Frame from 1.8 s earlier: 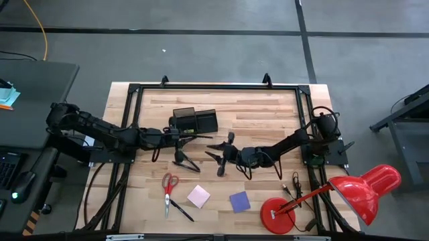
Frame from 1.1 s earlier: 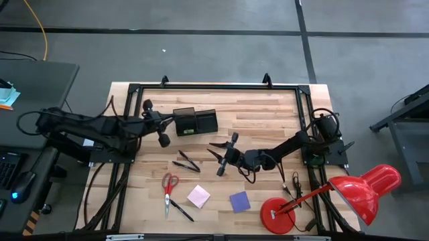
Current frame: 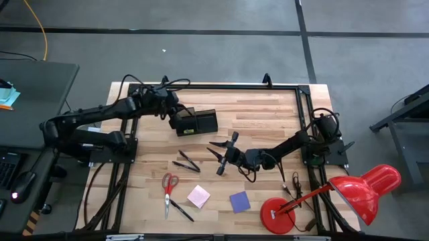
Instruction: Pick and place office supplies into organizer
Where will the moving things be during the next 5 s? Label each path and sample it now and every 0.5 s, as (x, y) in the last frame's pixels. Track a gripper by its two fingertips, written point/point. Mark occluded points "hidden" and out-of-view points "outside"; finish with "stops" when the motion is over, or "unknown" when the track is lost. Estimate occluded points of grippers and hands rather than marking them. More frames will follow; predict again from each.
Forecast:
robot's left gripper: (184, 107)/(184, 108) (183, 106)/(184, 109) (183, 104)/(187, 112) (189, 131)/(189, 138) (194, 147)/(193, 154) (199, 152)/(198, 159) (201, 154)/(200, 161) (201, 156)/(201, 162) (202, 157)/(201, 163) stops

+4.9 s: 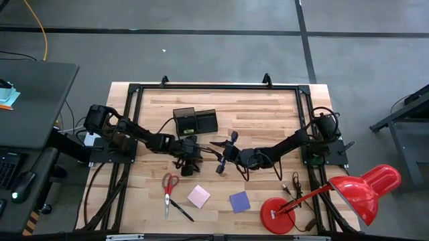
robot's left gripper: (202, 159)/(202, 161) (202, 160)/(202, 160) (202, 155)/(202, 155) (199, 151)/(199, 151) (191, 133)/(191, 134) (187, 124)/(187, 124) (187, 124)/(187, 124) (187, 124)/(189, 129) (192, 136)/(193, 142) (193, 139)/(194, 144) (190, 164)/(189, 169)

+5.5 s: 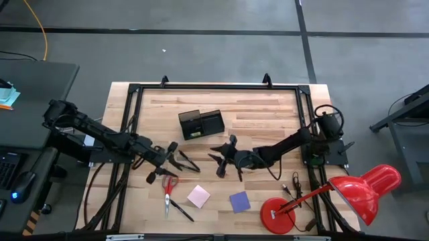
robot's left gripper: (182, 171)/(179, 176) (174, 162)/(172, 168) (172, 156)/(171, 161) stops
robot's right gripper: (208, 155)/(210, 150) (214, 166)/(217, 161) (220, 170)/(222, 167) (224, 188)/(225, 187) (229, 191)/(230, 190) (232, 188)/(234, 187) (234, 190)/(237, 190) (238, 196)/(240, 195) (238, 198)/(241, 199) (237, 194)/(239, 194) (234, 195)/(239, 195)

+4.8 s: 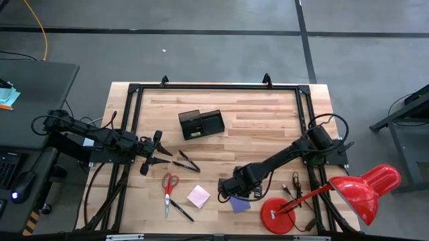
purple sticky note pad: (240, 202) (240, 202) (240, 202) (240, 202) (239, 203) (238, 203) (237, 203) (237, 202) (235, 201) (231, 198) (229, 197)
robot's right gripper: (234, 195)/(238, 195) (234, 197)/(244, 197) (230, 203)/(245, 200) (230, 203)/(247, 200) (232, 204)/(250, 201) (229, 203)/(246, 197) (228, 203)/(245, 197) (229, 201)/(245, 197) (228, 199)/(241, 197) (224, 193)/(237, 191) (221, 187)/(234, 185)

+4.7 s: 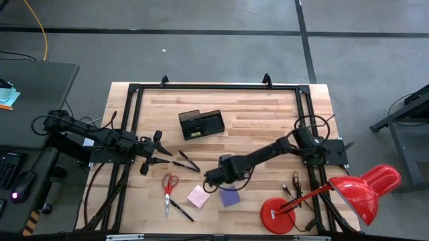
robot's right gripper: (220, 180)/(233, 178) (224, 189)/(237, 186) (218, 191)/(230, 189) (210, 189)/(222, 188) (209, 194)/(222, 192) (219, 196)/(231, 192) (216, 196)/(228, 190) (222, 197)/(234, 191) (223, 199)/(235, 193) (226, 197)/(232, 194) (226, 193)/(226, 193)

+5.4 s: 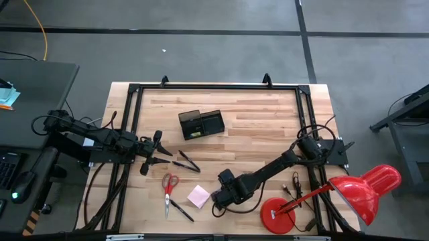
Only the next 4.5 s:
purple sticky note pad: (227, 194) (222, 177) (219, 159) (216, 133) (214, 120) (212, 124) stops
robot's right gripper: (226, 188)/(226, 188) (223, 174)/(223, 174) (220, 153)/(220, 153) (220, 127)/(220, 127) (213, 111)/(213, 111) (214, 114)/(214, 114) (210, 129)/(210, 129) (211, 170)/(211, 170) (210, 206)/(210, 205) (206, 169)/(206, 167)

